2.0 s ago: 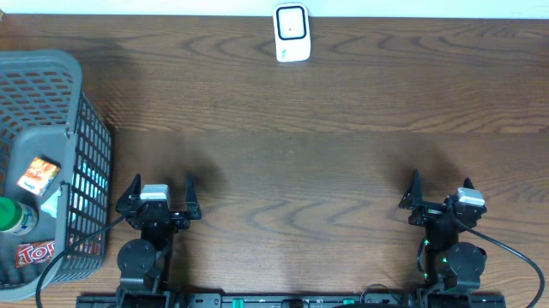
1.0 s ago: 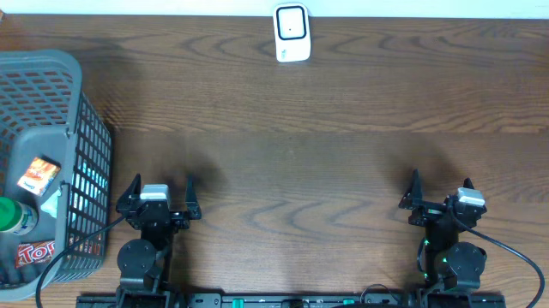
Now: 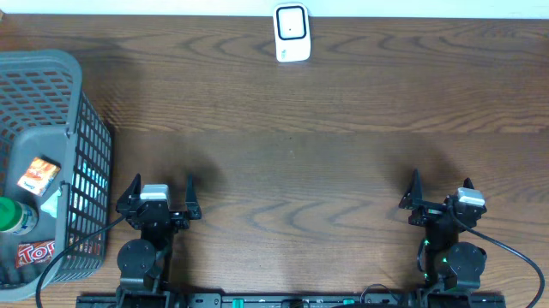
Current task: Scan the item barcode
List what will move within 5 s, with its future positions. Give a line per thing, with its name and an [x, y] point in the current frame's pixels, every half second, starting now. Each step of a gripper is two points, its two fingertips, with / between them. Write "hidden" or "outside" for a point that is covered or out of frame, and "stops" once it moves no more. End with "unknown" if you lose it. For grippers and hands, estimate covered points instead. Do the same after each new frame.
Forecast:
robot's left gripper: [139, 175]/[187, 175] [139, 175]/[187, 175] [139, 175]/[187, 175] [154, 173]/[201, 180] [140, 158]/[193, 162] [130, 151]/[184, 146] outside/[26, 154] outside outside outside outside/[7, 195]

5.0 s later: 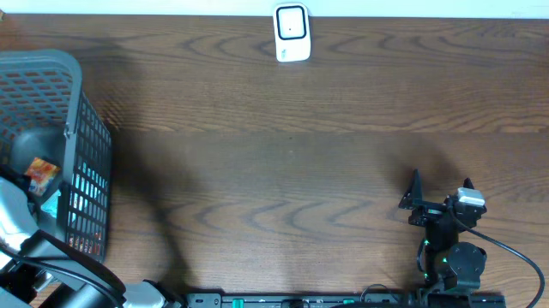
green-lidded white jar: [15, 216] hidden hidden hidden [7, 123] hidden hidden hidden hidden hidden [272, 139]
robot's left gripper: outside/[7, 195] outside/[3, 213] [12, 254]/[23, 223] outside/[8, 218] outside/[1, 140] [138, 105]/[155, 81] [253, 125]/[277, 113] [260, 148]/[288, 143] [231, 85]/[279, 79] outside/[26, 128] outside/[23, 163]

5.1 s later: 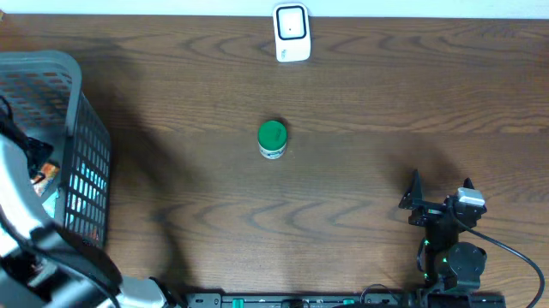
small orange tissue pack: [39, 176] [39, 176] [39, 176] [39, 176] hidden hidden hidden [135, 95] [193, 135] [227, 159] [227, 159]
robot's left gripper: [6, 202]/[33, 164] [26, 192]/[54, 160] [24, 188]/[50, 155] [27, 196]/[52, 162] [33, 191]/[53, 164] [22, 197]/[41, 172] [4, 138]/[24, 106] [176, 115]/[204, 98] [215, 150]/[243, 142] [173, 77]/[220, 60] [3, 189]/[28, 136]

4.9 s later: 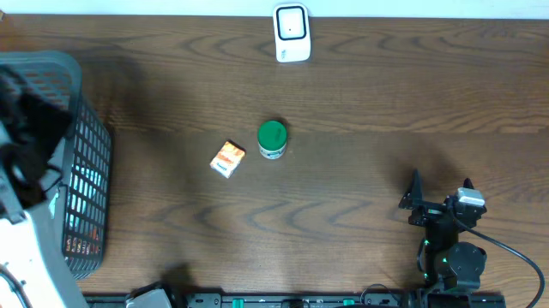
light teal wipes packet: [71, 193] [71, 193] [71, 193] [71, 193] [71, 193] [88, 182] [133, 152] [178, 122] [227, 117] [287, 123] [321, 139]
robot's left gripper: [8, 170]/[41, 119] [25, 216]/[36, 168] [45, 231]/[53, 187] [64, 236]/[71, 196] [68, 206]/[68, 204] [3, 167]/[3, 164] [45, 134]/[46, 132] [162, 114]/[164, 113] [184, 118]/[187, 117] [259, 99]/[261, 98] [322, 148]/[329, 148]

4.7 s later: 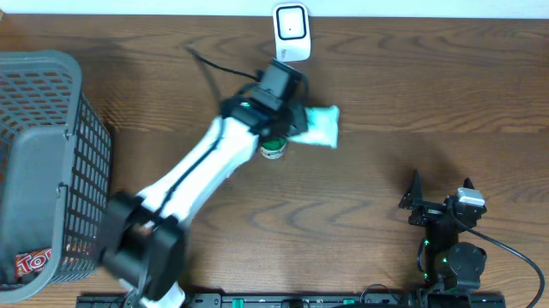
light teal wipes packet: [311, 126] [327, 147] [337, 160] stops
red candy bar: [52, 256] [52, 256] [52, 256] [52, 256] [52, 256] [52, 256] [52, 256] [52, 256] [46, 232] [53, 178] [154, 149]
robot's left gripper: [298, 120]/[300, 119] [313, 149]/[348, 149] [128, 88]/[179, 65] [2, 219]/[15, 161] [19, 258]/[18, 211] [43, 265]/[43, 224] [58, 272]/[58, 233] [53, 270]/[48, 231] [53, 245]/[52, 243] outside [62, 98]/[63, 96]

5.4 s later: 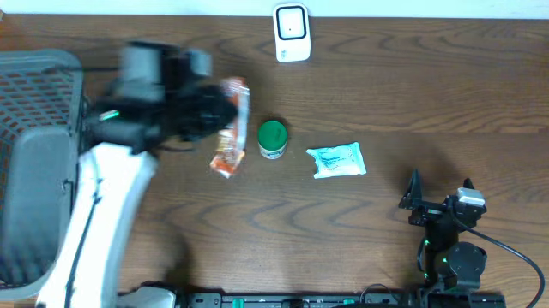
light teal wipes packet: [337, 160] [337, 160] [338, 159] [336, 157] hidden hidden hidden [301, 136] stops
red candy bar: [234, 125] [315, 150] [305, 162] [287, 160] [311, 164] [338, 184] [335, 180] [322, 169] stops
robot's left gripper: [237, 109]/[238, 109] [326, 137]/[327, 137] [317, 157]/[319, 157] [291, 144]/[293, 144] [341, 146]/[343, 146] [360, 173]/[361, 174] [338, 154]/[339, 154] [324, 146]/[332, 147] [322, 140]/[353, 148] [339, 138]/[340, 138] [330, 155]/[331, 156]

